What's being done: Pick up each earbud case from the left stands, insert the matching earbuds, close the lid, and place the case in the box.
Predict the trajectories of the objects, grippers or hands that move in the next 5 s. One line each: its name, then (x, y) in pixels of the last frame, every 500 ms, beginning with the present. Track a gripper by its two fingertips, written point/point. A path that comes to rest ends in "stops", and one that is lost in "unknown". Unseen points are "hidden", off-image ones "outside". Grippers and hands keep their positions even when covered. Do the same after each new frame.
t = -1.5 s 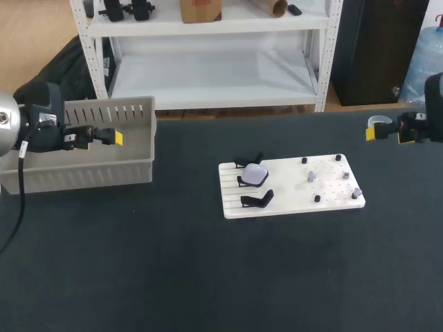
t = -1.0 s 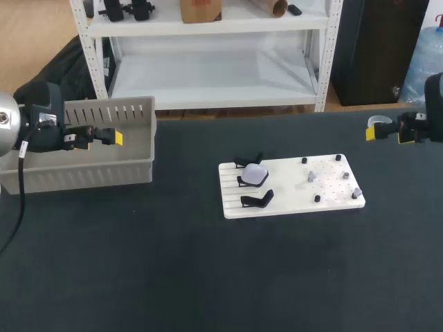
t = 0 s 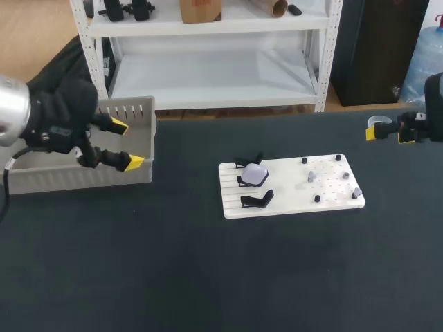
robot's left gripper: (125, 131)/(140, 160) (142, 133)/(139, 170) (185, 145)/(192, 176) (203, 149)/(212, 180) (214, 158)/(222, 187) (230, 158)/(238, 186) (236, 160)/(245, 185) (242, 164)/(249, 186) (246, 166)/(251, 183) (251, 170)/(254, 185) (253, 172)/(255, 182)

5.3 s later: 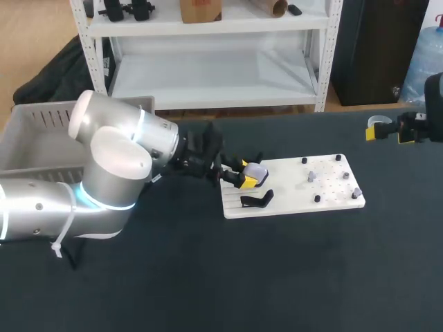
lavender earbud case: (255, 173) (254, 172) (253, 165) (255, 153) (265, 140) (278, 138) (286, 139) (287, 141) (282, 139) (268, 135) (259, 127)
robot's left gripper: (253, 173)/(255, 182) (254, 174)/(255, 181) (254, 173)/(255, 179) (251, 155)/(252, 162) (264, 139)/(266, 147) (278, 140)/(281, 148) (284, 141)/(286, 149) (286, 143)/(288, 152) (284, 143)/(285, 151) (268, 139)/(269, 147) (261, 128)/(263, 136)
robot's right gripper: (369, 136)/(399, 139) (369, 136)/(399, 139) (369, 136)/(399, 139) (369, 136)/(399, 139) (332, 146)/(362, 144) (301, 155)/(330, 150) (295, 152)/(323, 148) (296, 145)/(324, 142) (309, 137)/(338, 132) (333, 170)/(364, 160) (355, 192)/(390, 181)

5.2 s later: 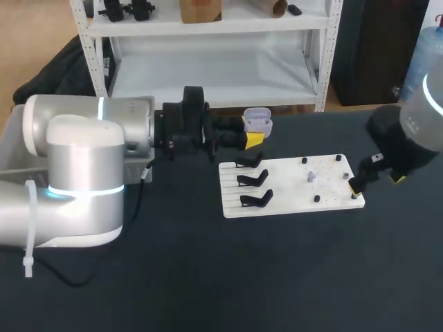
lavender earbud: (357, 192) hidden hidden hidden (357, 192) (357, 192) (360, 187) (364, 173) (365, 166) (349, 153) (323, 134)
robot's right gripper: (356, 192)/(393, 179) (359, 198)/(397, 179) (352, 210)/(386, 186) (354, 207)/(374, 191) (355, 203)/(369, 192) (356, 199)/(367, 190) (360, 197)/(366, 193) (364, 182)/(371, 177) (358, 169)/(365, 164) (355, 168)/(363, 164) (323, 139)/(333, 138)

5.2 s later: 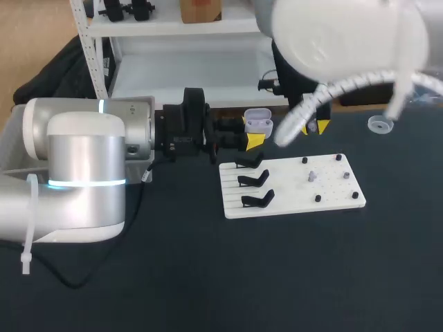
lavender earbud: (312, 127) (294, 121) (275, 115) (264, 113) (264, 116) (263, 119) (265, 118) (265, 121) stops
robot's right gripper: (312, 131)/(321, 130) (296, 126)/(305, 126) (269, 114)/(278, 115) (264, 114)/(273, 115) (264, 119)/(272, 119) (263, 121)/(272, 121) (265, 120)/(274, 120) (265, 125)/(273, 124) (259, 123)/(277, 123) (252, 109)/(288, 107) (268, 117)/(323, 117)

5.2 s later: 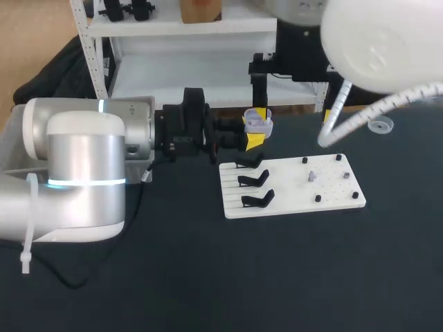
robot's right gripper: (269, 117)/(324, 119) (304, 141)/(356, 135) (299, 163)/(345, 163) (295, 174)/(339, 175) (297, 173)/(340, 180) (302, 174)/(333, 183) (309, 180)/(321, 183) stops

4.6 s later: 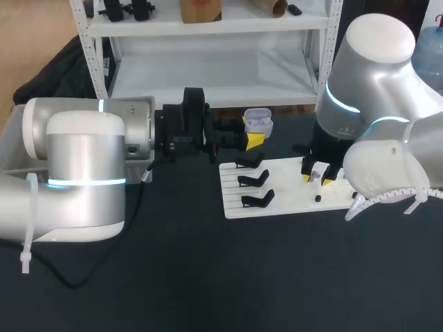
lavender earbud: (312, 176) (312, 176) (312, 176) (313, 170) (324, 155) (316, 130) (287, 119) (266, 118) (260, 119) stops
robot's right gripper: (309, 180)/(323, 183) (309, 180)/(321, 182) (308, 180)/(318, 181) (310, 178)/(317, 179) (319, 157)/(326, 157) (316, 138)/(323, 137) (284, 117)/(290, 114) (255, 121)/(261, 117) stops

